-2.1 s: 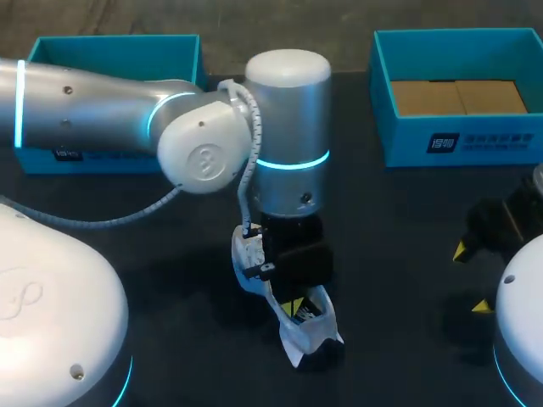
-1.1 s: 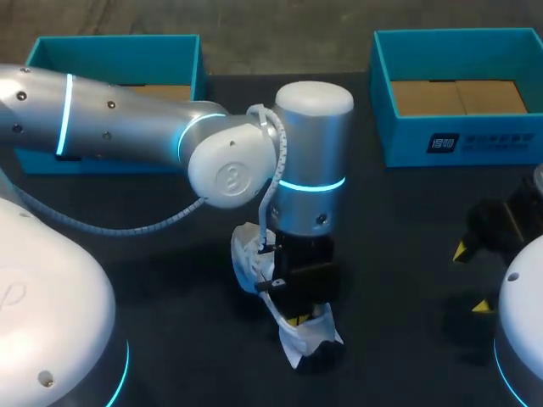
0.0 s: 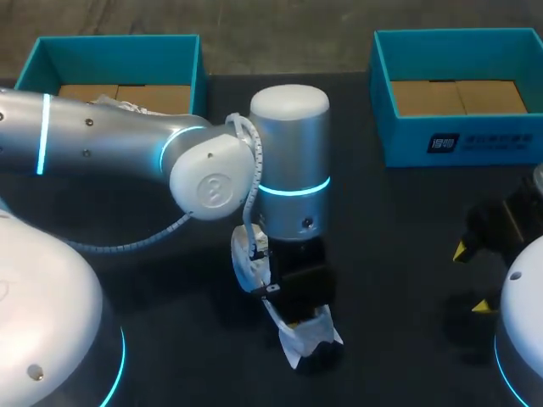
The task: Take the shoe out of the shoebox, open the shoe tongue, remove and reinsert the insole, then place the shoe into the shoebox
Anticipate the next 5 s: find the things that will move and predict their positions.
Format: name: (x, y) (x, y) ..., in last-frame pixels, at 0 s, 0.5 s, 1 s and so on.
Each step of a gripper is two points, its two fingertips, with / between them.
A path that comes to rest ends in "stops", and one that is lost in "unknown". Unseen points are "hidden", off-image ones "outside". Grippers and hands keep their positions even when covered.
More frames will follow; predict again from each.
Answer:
robot's left gripper: (297, 332)/(296, 332) (306, 330)/(305, 330) (299, 326)/(299, 327) (300, 319)/(299, 319) (302, 323)/(302, 323) (300, 305)/(300, 305) (286, 293)/(286, 293) (293, 299)/(285, 303) (316, 292)/(278, 315) (309, 285)/(270, 310) (301, 271)/(263, 298)

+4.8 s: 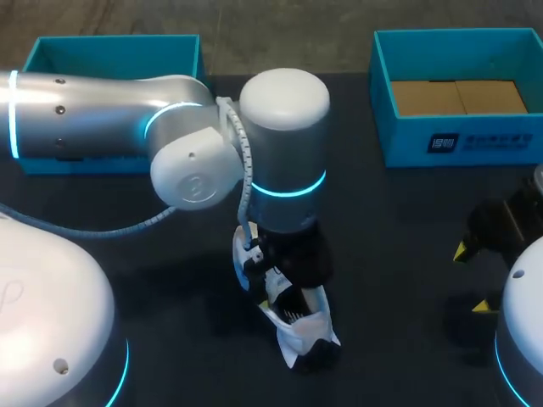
robot's left gripper: (304, 277)/(266, 303) (301, 258)/(261, 284) (291, 252)/(259, 269) (283, 269)/(270, 276) (296, 275)/(282, 281) (298, 256)/(278, 269) (257, 212)/(227, 248) (228, 207)/(193, 244) (207, 205)/(169, 240) (196, 207)/(157, 242) (192, 208)/(156, 244)

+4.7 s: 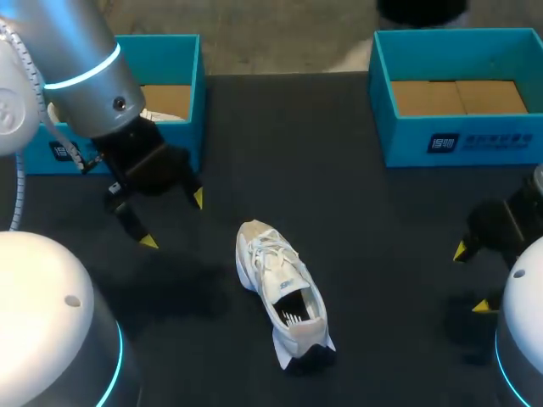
robot's left gripper: (195, 208)/(156, 244) (189, 208)/(155, 245) (182, 212)/(149, 250) (180, 213)/(146, 251) (170, 211)/(136, 249) (158, 209)/(125, 247) (162, 214)/(128, 252) (202, 249)/(170, 291) (211, 254)/(181, 297) (250, 273)/(241, 324) (281, 290)/(277, 341)

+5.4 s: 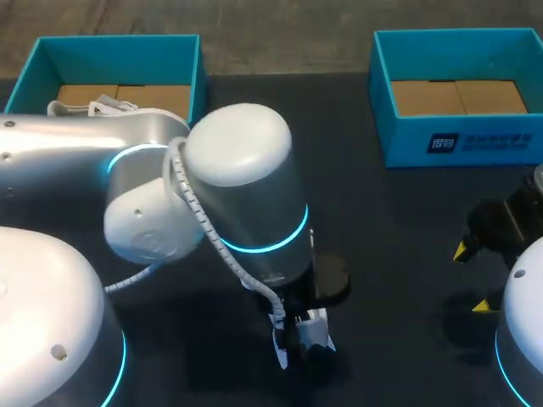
white sneaker: (284, 296) (284, 296) (284, 296) (288, 288) (285, 272) (260, 219) (235, 166) (203, 114) (141, 66) (119, 50) (81, 31)
robot's left gripper: (296, 307)/(301, 357) (301, 318)/(311, 366) (304, 323)/(318, 368) (308, 340)/(315, 363) (313, 341)/(315, 349) (297, 312)/(299, 319) (263, 246)/(263, 254) (195, 160)/(194, 166) (119, 102)/(117, 108) (113, 100)/(111, 106) (57, 69)/(55, 74)

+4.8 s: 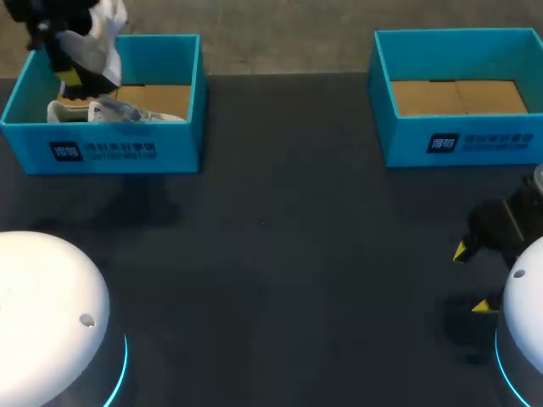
white sneaker: (91, 36) (65, 23) (62, 20) (65, 20) (72, 23) (76, 28) (77, 33) (82, 39) (91, 46) (101, 53) (106, 60)
robot's left gripper: (75, 77)/(73, 82) (47, 59)/(45, 64) (34, 48)/(30, 52) (24, 48)/(18, 51) (20, 45)/(12, 47) outside (0, 39)/outside (14, 30)/(7, 29) (33, 44)/(26, 42) (40, 52)/(33, 51) (46, 51)/(39, 50)

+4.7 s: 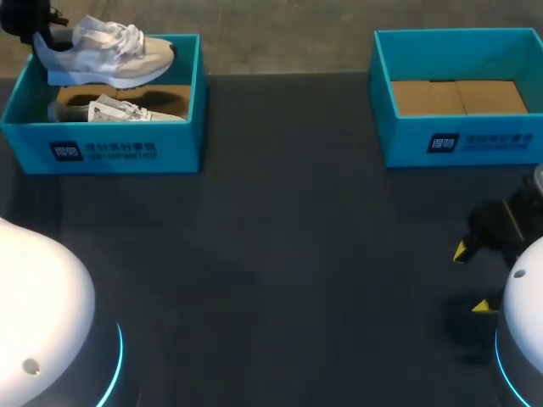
white sneaker: (104, 56) (107, 63) (110, 69) (112, 72) (115, 72) (119, 75) (121, 78) (122, 82) (123, 85) (124, 88) (123, 90)
robot's left gripper: (42, 53)/(35, 51) (48, 55)/(42, 54) (50, 68)/(43, 66) (52, 72)/(45, 70) (56, 72)/(50, 71) (61, 77)/(55, 76) (65, 80)/(59, 79) (67, 83)/(61, 82) (69, 87)/(62, 86) (69, 87)/(60, 85) (76, 85)/(57, 83)

